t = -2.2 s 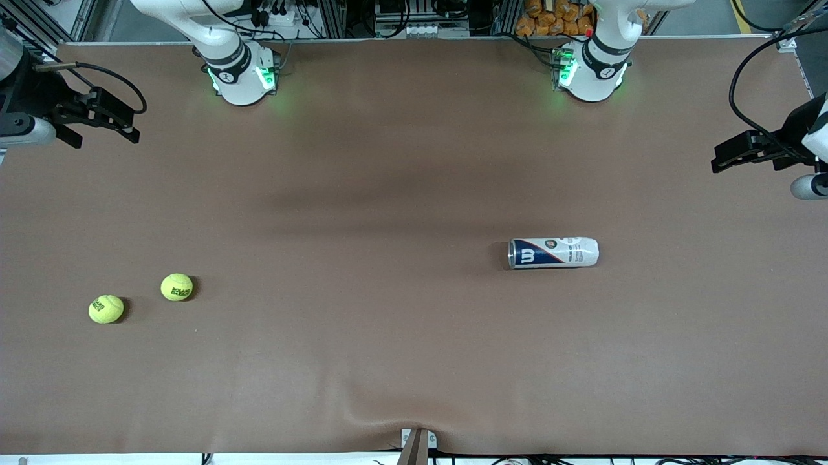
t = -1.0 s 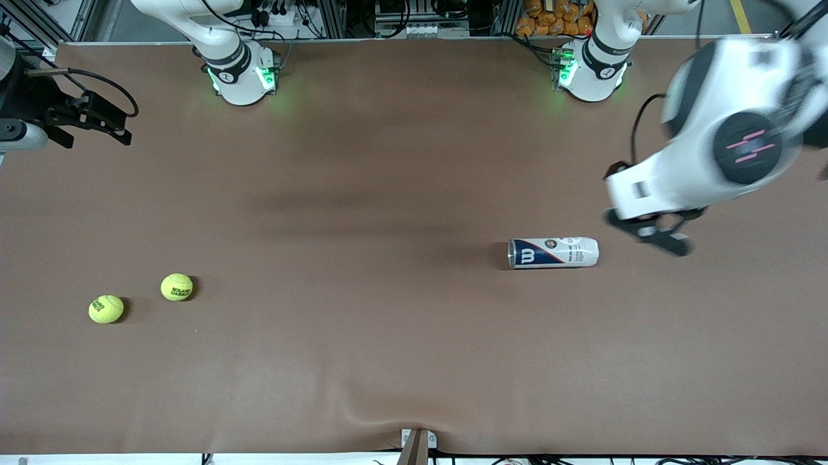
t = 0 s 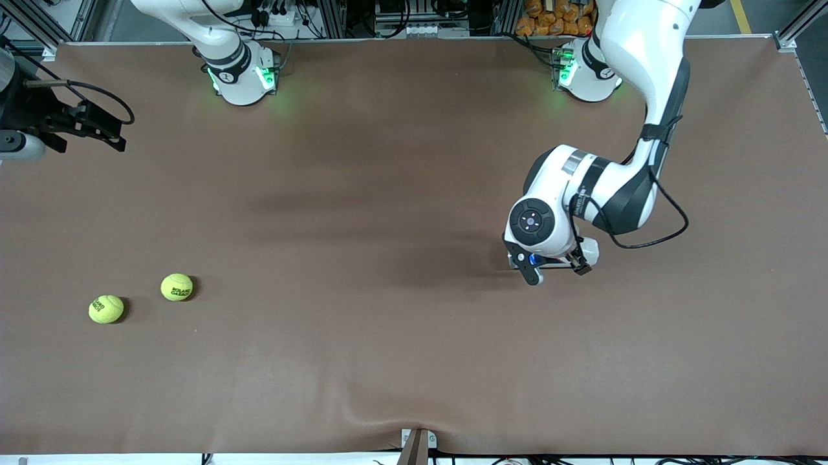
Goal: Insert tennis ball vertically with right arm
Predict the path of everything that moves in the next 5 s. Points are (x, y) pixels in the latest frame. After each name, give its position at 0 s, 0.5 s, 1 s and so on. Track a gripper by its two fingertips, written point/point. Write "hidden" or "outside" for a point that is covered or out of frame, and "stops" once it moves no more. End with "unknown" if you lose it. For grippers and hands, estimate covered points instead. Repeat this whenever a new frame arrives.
white and blue tennis ball can: (554, 253) (554, 253) (554, 253) (554, 253) (554, 253) (554, 253) (546, 255) (537, 258) (514, 263) (473, 274) (423, 280)
yellow tennis ball: (177, 287) (177, 287) (177, 287) (177, 287) (177, 287) (177, 287) (177, 287) (177, 287) (176, 286) (157, 263) (122, 221)
robot's left gripper: (560, 227)/(581, 260) (554, 231)/(572, 262) (546, 237)/(562, 268) (542, 240)/(557, 271) (540, 243)/(554, 273) (539, 245)/(551, 272) (537, 250)/(549, 276) (526, 253)/(539, 279) (496, 248)/(514, 275) (463, 267)/(485, 294) (407, 269)/(431, 296)
robot's right gripper: (68, 148)/(123, 146) (69, 184)/(121, 183) (102, 232)/(147, 230) (119, 265)/(159, 261) (135, 282)/(171, 279) (146, 289)/(182, 286) (155, 294)/(190, 290) (159, 294)/(193, 290) (167, 294)/(191, 291) (151, 282)/(177, 278) (117, 229)/(146, 224)

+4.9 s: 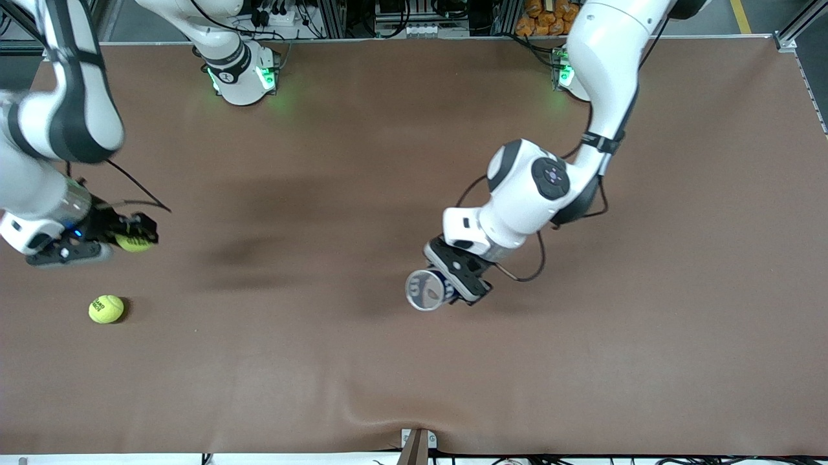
white and blue tennis ball can: (437, 284) (379, 265) (352, 240) (349, 235) stops
yellow tennis ball: (133, 235) (90, 181) (83, 169) (83, 169) (85, 170) (113, 174) (182, 204) (233, 209) (284, 213) (330, 217) (333, 216)
robot's left gripper: (424, 274)/(448, 301) (367, 260)/(392, 284) (337, 237)/(362, 257) (334, 232)/(358, 252) stops
robot's right gripper: (126, 243)/(154, 239) (82, 190)/(114, 185) (78, 181)/(111, 177) (77, 181)/(110, 177) (77, 181)/(110, 177) (105, 183)/(138, 183) (173, 210)/(204, 213) (258, 230)/(285, 238) (292, 226)/(318, 235) (318, 217)/(344, 224) (320, 216)/(346, 224)

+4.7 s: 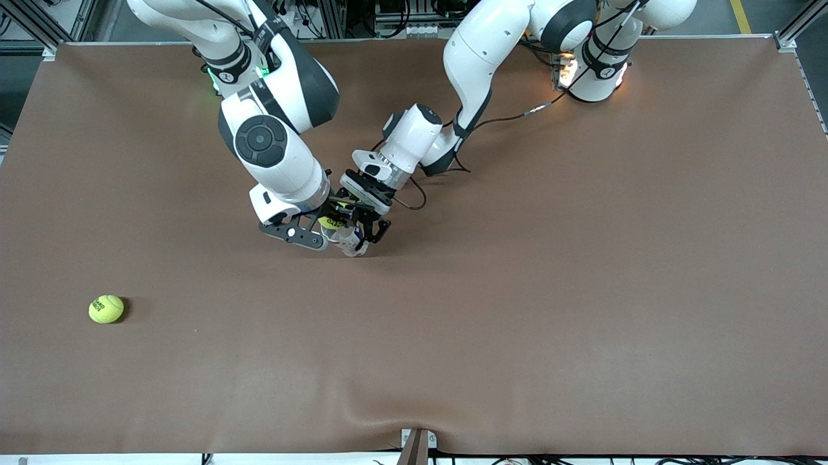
yellow tennis ball: (333, 216) (333, 218) (338, 226) (345, 232) (346, 235) stops
yellow tennis ball: (106, 309) (106, 309) (106, 309) (106, 309) (106, 309) (106, 309) (106, 309) (106, 309) (105, 309) (108, 304) (117, 284)
robot's right gripper: (321, 215)/(347, 223) (321, 218)/(346, 225) (315, 217)/(351, 228) (267, 220)/(307, 228) (116, 240)/(157, 237) (65, 278)/(106, 270) (70, 304)/(111, 296) (69, 311)/(110, 303) (82, 312)/(120, 304) (92, 315)/(119, 309) (105, 287)/(133, 283)

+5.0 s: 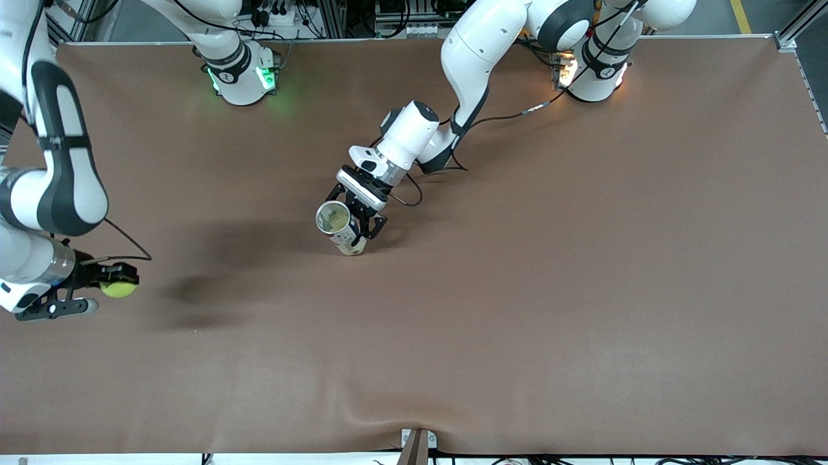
yellow tennis ball: (118, 282) (168, 246) (244, 229) (312, 219) (334, 218) (336, 219) (336, 218) (338, 219) (340, 222) stops
robot's right gripper: (106, 285)/(134, 281) (151, 243)/(181, 245) (232, 225)/(261, 233) (302, 207)/(329, 218) (319, 211)/(344, 223) (312, 209)/(347, 226) (293, 202)/(330, 220) (283, 200)/(321, 217) (292, 208)/(328, 223) (263, 196)/(303, 210) (167, 161)/(216, 175)

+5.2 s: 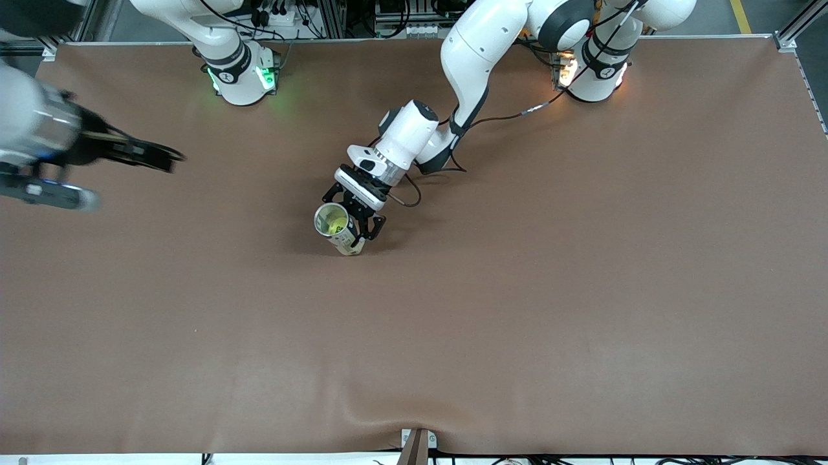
robot's right gripper: (123, 156)/(174, 166) (37, 154)/(91, 156) (47, 176)/(102, 177) (68, 152)/(120, 154) (64, 150)/(115, 152) (64, 154)/(115, 155) (61, 166)/(112, 168) stops

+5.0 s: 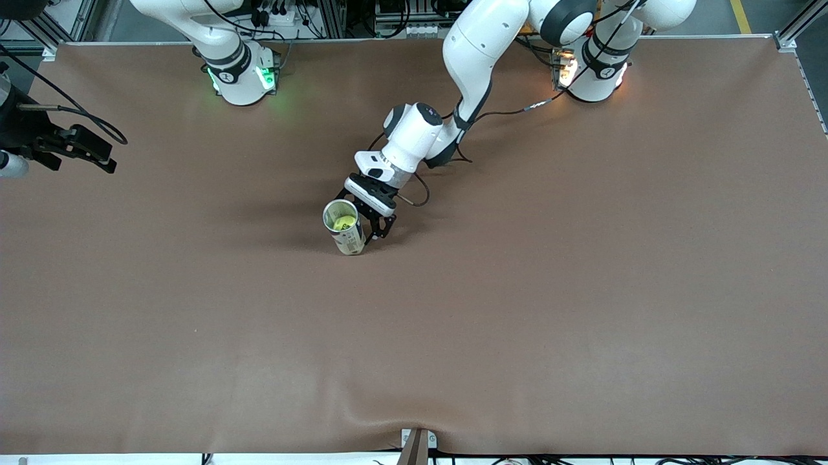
robot's left gripper: (336, 223)/(364, 243) (336, 221)/(364, 241) (337, 221)/(365, 241) (337, 220)/(365, 240) (338, 219)/(366, 238) (339, 215)/(367, 233) (336, 208)/(364, 226) (329, 194)/(359, 211) (326, 182)/(357, 200) (318, 175)/(350, 194) (308, 165)/(340, 187)

